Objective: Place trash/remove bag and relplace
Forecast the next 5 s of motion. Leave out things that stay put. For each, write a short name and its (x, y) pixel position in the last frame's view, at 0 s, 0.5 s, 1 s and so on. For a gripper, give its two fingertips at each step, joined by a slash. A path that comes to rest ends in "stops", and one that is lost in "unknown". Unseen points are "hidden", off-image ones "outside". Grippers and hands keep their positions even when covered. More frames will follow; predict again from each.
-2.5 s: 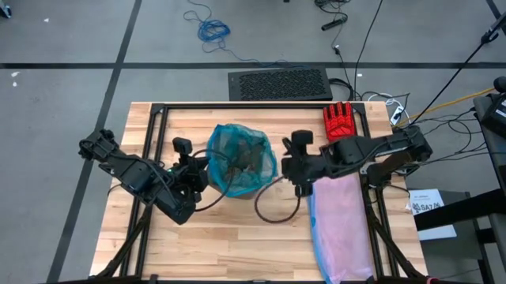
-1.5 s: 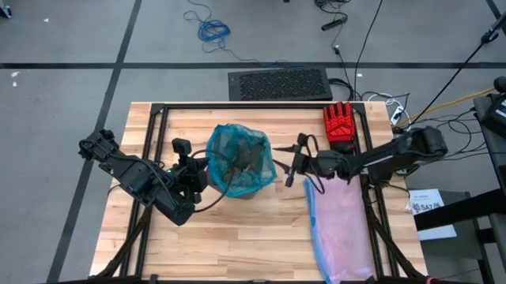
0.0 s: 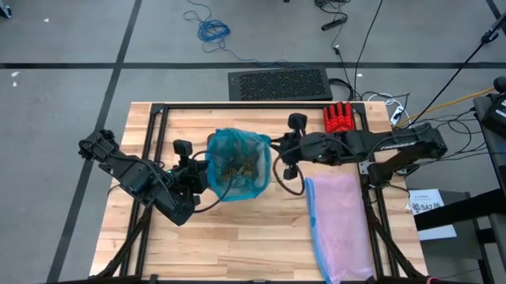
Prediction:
robot's right gripper: (269, 144)/(269, 141) (276, 126)/(281, 115) (260, 120)/(263, 116) (246, 131)/(246, 131) (253, 122)/(253, 122) (252, 128)/(253, 125) (244, 139)/(243, 138) (239, 141)/(239, 141) (244, 153)/(244, 153) (249, 141)/(251, 129) (249, 133)/(248, 120)

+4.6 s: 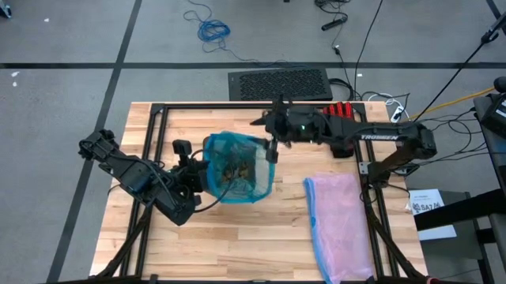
blue trash bag: (238, 167) (239, 166) (241, 171) (241, 175) (241, 176) (240, 178) (235, 181) (232, 182) (232, 177) (233, 166) (234, 159)
robot's left gripper: (210, 161)/(210, 161) (209, 160)/(209, 160) (220, 193)/(220, 193) (224, 216)/(224, 216) (229, 221)/(229, 221) (229, 219)/(229, 219) (221, 199)/(221, 199) (216, 195)/(216, 195) (214, 184)/(214, 184) (209, 163)/(209, 163) (203, 153)/(203, 153)
robot's right gripper: (248, 137)/(250, 125) (249, 137)/(247, 125) (243, 148)/(240, 136) (237, 144)/(235, 132) (243, 136)/(241, 129) (235, 149)/(235, 148) (229, 161)/(229, 161) (229, 167)/(229, 167) (232, 150)/(232, 150) (235, 137)/(235, 137) (237, 126)/(237, 126)

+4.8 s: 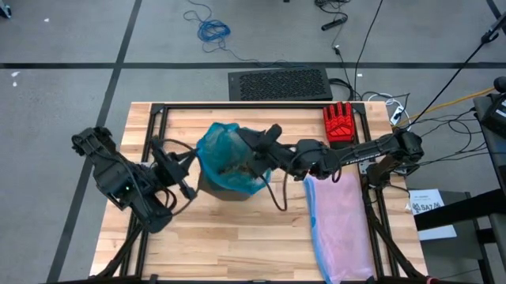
robot's left gripper: (201, 150)/(201, 150) (209, 163)/(209, 163) (209, 164)/(209, 164) (209, 164)/(209, 164) (209, 165)/(209, 165) (209, 165)/(209, 165) (209, 165)/(209, 165) (208, 165)/(208, 165) (207, 172)/(207, 172) (206, 167)/(208, 175) (209, 170)/(210, 179)
robot's right gripper: (237, 128)/(237, 128) (240, 130)/(240, 130) (248, 124)/(249, 116) (251, 137)/(252, 122) (252, 159)/(251, 144) (224, 188)/(223, 174) (209, 195)/(210, 181) (215, 176)/(215, 176) (221, 172)/(221, 172) (222, 164)/(222, 164) (218, 168)/(218, 168)

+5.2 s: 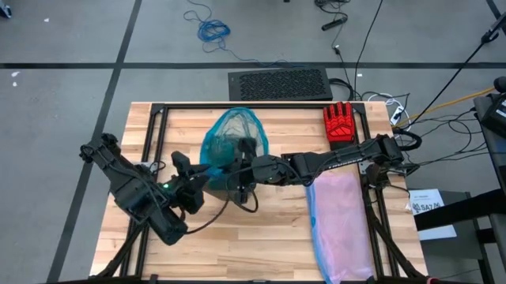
robot's left gripper: (211, 165)/(211, 173) (210, 175)/(210, 175) (209, 173)/(209, 173) (204, 175)/(204, 175) (204, 178)/(204, 178) (206, 182)/(206, 182) (210, 190)/(210, 190) (213, 194)/(213, 194) (215, 197)/(215, 197) (215, 197)/(215, 197) (211, 202)/(211, 202)
robot's right gripper: (218, 169)/(218, 169) (220, 164)/(220, 164) (223, 166)/(223, 166) (222, 166)/(222, 166) (227, 181)/(226, 169) (228, 191)/(224, 175) (217, 184)/(211, 168) (209, 183)/(204, 166) (206, 175)/(205, 174) (212, 173)/(212, 172) (218, 183)/(213, 167)

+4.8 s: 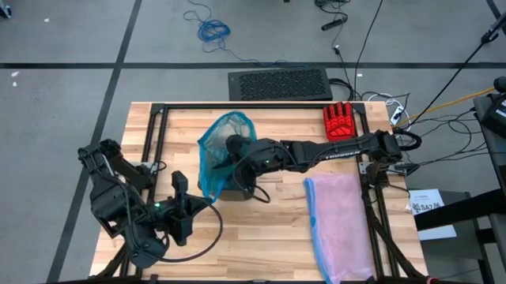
robot's right gripper: (216, 177)/(213, 167) (218, 188)/(211, 171) (213, 196)/(206, 178) (205, 189)/(200, 173) (202, 178)/(202, 178) (205, 169)/(205, 169) (207, 167)/(207, 167) (215, 169)/(214, 161) (242, 160)/(242, 146) (251, 165)/(251, 155) (260, 145)/(259, 132)

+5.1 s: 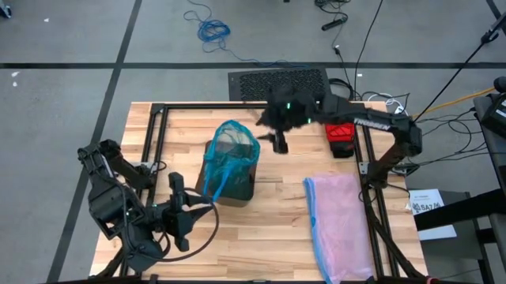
blue trash bag: (231, 160) (230, 160) (224, 165) (221, 172) (221, 176) (223, 182) (224, 183) (220, 180) (224, 179) stops
robot's left gripper: (213, 199)/(214, 206) (213, 195)/(214, 207) (211, 194)/(213, 206) (201, 187)/(205, 199) (207, 164)/(211, 176) (213, 153)/(218, 163) (218, 157)/(218, 157) (217, 158)/(217, 158) (217, 153)/(219, 157) (213, 158)/(218, 170) (224, 157)/(229, 171)
robot's right gripper: (257, 137)/(256, 125) (241, 129)/(242, 121) (232, 133)/(232, 133) (234, 145)/(234, 145) (235, 151)/(235, 151) (238, 163)/(238, 163) (238, 171)/(238, 171) (246, 166)/(246, 166) (241, 164)/(241, 164) (239, 160)/(239, 160) (238, 169)/(238, 169)

